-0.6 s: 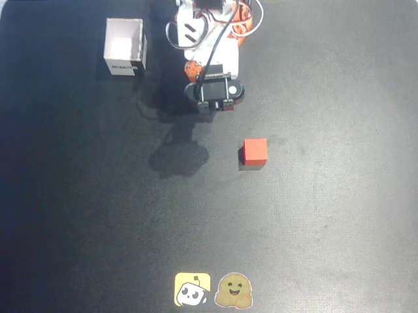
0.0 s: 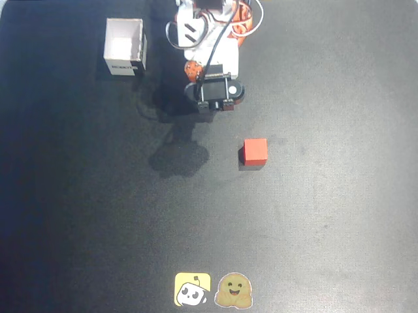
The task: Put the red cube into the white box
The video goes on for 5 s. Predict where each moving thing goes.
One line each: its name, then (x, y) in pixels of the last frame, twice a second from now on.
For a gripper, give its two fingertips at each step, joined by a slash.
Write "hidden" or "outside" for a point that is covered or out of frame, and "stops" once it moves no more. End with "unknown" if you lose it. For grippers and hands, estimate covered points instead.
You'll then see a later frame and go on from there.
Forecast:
gripper: (216, 107)/(215, 107) (216, 107)/(215, 107) (216, 107)/(215, 107) (215, 110)/(215, 110) (235, 119)/(235, 119) (264, 159)/(238, 163) (268, 174)/(243, 177) (272, 167)/(248, 170) (271, 157)/(247, 160) (272, 156)/(253, 159) (271, 160)/(258, 162)

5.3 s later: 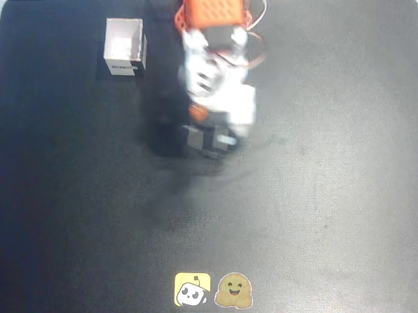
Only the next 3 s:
red cube: hidden (145, 83) (127, 39) (127, 46) hidden hidden (127, 46)
gripper: (227, 151)/(214, 149) (138, 91)/(131, 80) (118, 47)/(115, 35) (117, 46)/(109, 22) (132, 104)/(132, 104) (209, 124)/(208, 124) (218, 113)/(218, 114)

